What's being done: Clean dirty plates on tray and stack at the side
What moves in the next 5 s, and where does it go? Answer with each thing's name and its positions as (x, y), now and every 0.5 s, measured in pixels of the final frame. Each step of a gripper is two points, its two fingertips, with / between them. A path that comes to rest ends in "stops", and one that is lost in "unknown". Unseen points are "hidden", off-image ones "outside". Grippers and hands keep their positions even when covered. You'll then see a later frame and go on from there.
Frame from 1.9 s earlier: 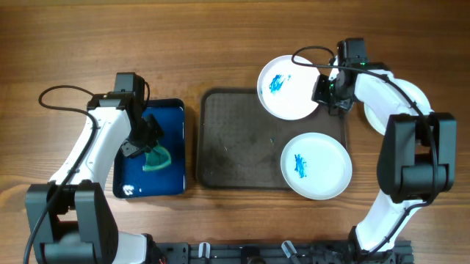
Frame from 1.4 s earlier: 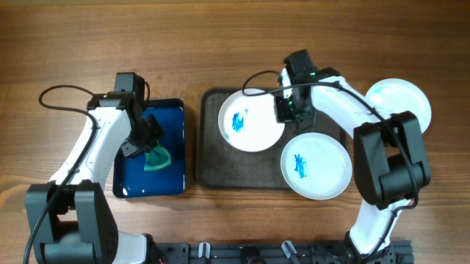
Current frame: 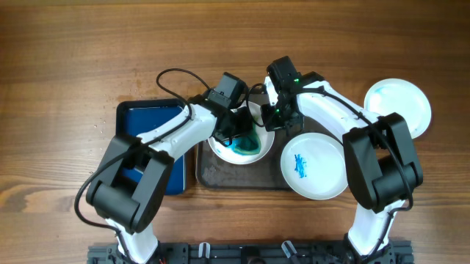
white plate with blue stain: (242, 133) (242, 132) (243, 132) (243, 132) (244, 131) (242, 132) (236, 137) (236, 141) (244, 140) (249, 139) (244, 137)
green sponge: (247, 140) (248, 142) (250, 143) (252, 145) (253, 141) (248, 139) (232, 143) (225, 147) (237, 151) (250, 153) (226, 144)
robot's left gripper: (247, 131)/(247, 131) (211, 137)/(211, 137) (218, 135)/(218, 135) (258, 140)/(258, 140) (259, 136)/(259, 136) (254, 117)/(254, 117) (223, 126)/(223, 126) (205, 146)/(205, 146) (232, 146)/(232, 146) (255, 146)/(255, 146) (223, 131)/(223, 131)

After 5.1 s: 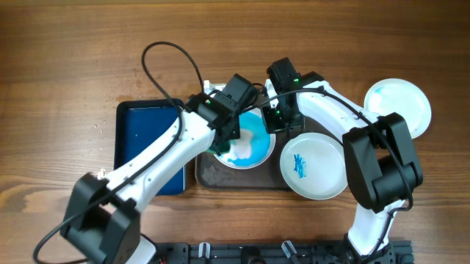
white plate with blue stain: (243, 136) (242, 136) (242, 137) (247, 135) (254, 114) (245, 114) (231, 122) (205, 137) (172, 122) (167, 112) (164, 103)
green sponge: (220, 142) (163, 138) (157, 154) stops
robot's left gripper: (216, 128)/(216, 128) (150, 126)/(150, 126) (138, 156)/(164, 143) (111, 140)/(148, 118) (89, 148)/(125, 121) (91, 148)/(127, 121) (68, 149)/(96, 115) (61, 154)/(86, 118) (46, 166)/(65, 127) (47, 173)/(60, 133) (48, 173)/(61, 133)
robot's right gripper: (272, 130)/(272, 130) (272, 130)/(272, 130) (273, 132)/(274, 132) (276, 125)/(276, 125) (289, 101)/(289, 101) (291, 93)/(291, 93) (271, 108)/(271, 108) (239, 127)/(239, 127) (203, 103)/(204, 103) (187, 96)/(187, 96) (176, 85)/(176, 85)

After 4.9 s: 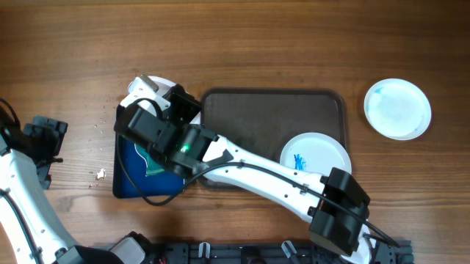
white plate with blue stain: (164, 104) (161, 97) (157, 93) (153, 83) (149, 73) (152, 78) (147, 85) (151, 97) (197, 101) (290, 100) (385, 104)
robot's left gripper: (48, 173)/(61, 133) (48, 173)/(61, 133) (48, 173)/(62, 134) (50, 173)/(64, 134) (51, 173)/(64, 134) (51, 173)/(64, 134) (51, 173)/(64, 134) (50, 172)/(63, 133) (51, 173)/(64, 133) (57, 165)/(72, 127) (76, 150)/(96, 116)
robot's right gripper: (179, 86)/(179, 86) (172, 82)/(172, 82) (160, 76)/(161, 76) (162, 95)/(162, 95) (156, 60)/(156, 60) (152, 62)/(152, 62) (140, 74)/(140, 74) (155, 72)/(155, 72) (211, 95)/(211, 94) (346, 70)/(346, 70) (421, 129)/(421, 129)

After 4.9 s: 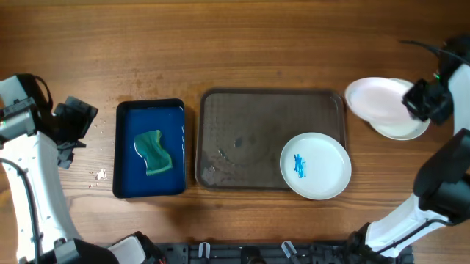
white plate with blue stain: (379, 100) (403, 113) (399, 109) stops
robot's left gripper: (73, 151)/(92, 115) (83, 148)/(103, 114) (83, 148)/(103, 114) (123, 152)/(149, 130) (151, 161)/(170, 140) (150, 153)/(169, 141) (146, 155)/(164, 146) (156, 151)/(156, 151) (154, 146)/(154, 146) (154, 144)/(154, 144) (154, 142)/(154, 142)
robot's right gripper: (415, 119)/(415, 119) (423, 133)/(425, 137) (386, 105)/(395, 113) (333, 119)/(348, 124) (324, 130)/(339, 134) (319, 137)/(334, 140) (318, 137)/(333, 140) (323, 138)/(337, 142) (339, 164)/(355, 171) (335, 164)/(349, 172) (349, 164)/(364, 171)

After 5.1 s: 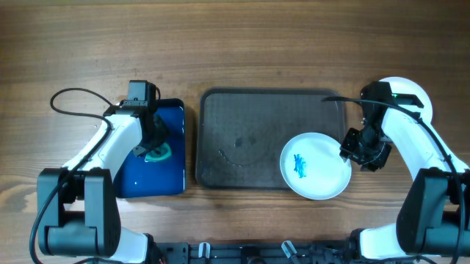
white plate with blue stain: (316, 166) (314, 165) (300, 149) (276, 140) (268, 140) (268, 139) (268, 140) (268, 141) (268, 142) (267, 142) (258, 144)
green sponge: (156, 148) (156, 148) (156, 148) (156, 148) (137, 127) (119, 107) (141, 125) (162, 144) (177, 140) (234, 130) (252, 138)
robot's left gripper: (154, 142)/(154, 142) (154, 142)/(154, 142) (154, 142)/(154, 142) (154, 142)/(154, 142) (136, 128)/(136, 128) (122, 115)/(123, 115) (123, 113)/(123, 113) (150, 131)/(150, 131) (171, 137)/(171, 137) (236, 130)/(237, 130) (257, 144)/(257, 144)
robot's right gripper: (346, 162)/(361, 169) (341, 167)/(355, 175) (339, 165)/(339, 166) (302, 145)/(302, 145) (301, 143)/(301, 143) (301, 143)/(301, 143) (301, 143)/(301, 143) (301, 144)/(301, 144) (301, 145)/(302, 145) (301, 145)/(301, 145) (296, 145)/(296, 145)

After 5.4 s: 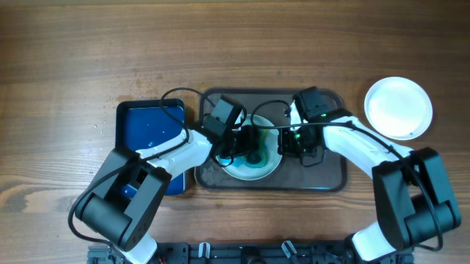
white plate with blue stain: (249, 147) (239, 150) (242, 150) (242, 150) (241, 153) (241, 155) (239, 155) (240, 157) (242, 157) (243, 155) (242, 153)
green sponge: (256, 147) (223, 150) (232, 147) (232, 146) (227, 150) (244, 155) (236, 150) (221, 154) (234, 162) (248, 154) (239, 142)
robot's left gripper: (256, 147)/(256, 147) (215, 152)/(215, 152) (232, 150)/(232, 150) (251, 154)/(251, 154) (214, 155)/(214, 155) (257, 163)/(257, 163) (223, 146)/(223, 146) (206, 161)/(207, 161) (240, 169)/(240, 169) (252, 147)/(252, 147) (224, 150)/(224, 150)
robot's right gripper: (279, 152)/(280, 152) (271, 155)/(271, 155) (273, 156)/(273, 156) (273, 156)/(273, 157) (271, 157)/(271, 157) (273, 158)/(273, 158) (273, 158)/(273, 158) (269, 158)/(269, 158) (275, 156)/(275, 156) stops

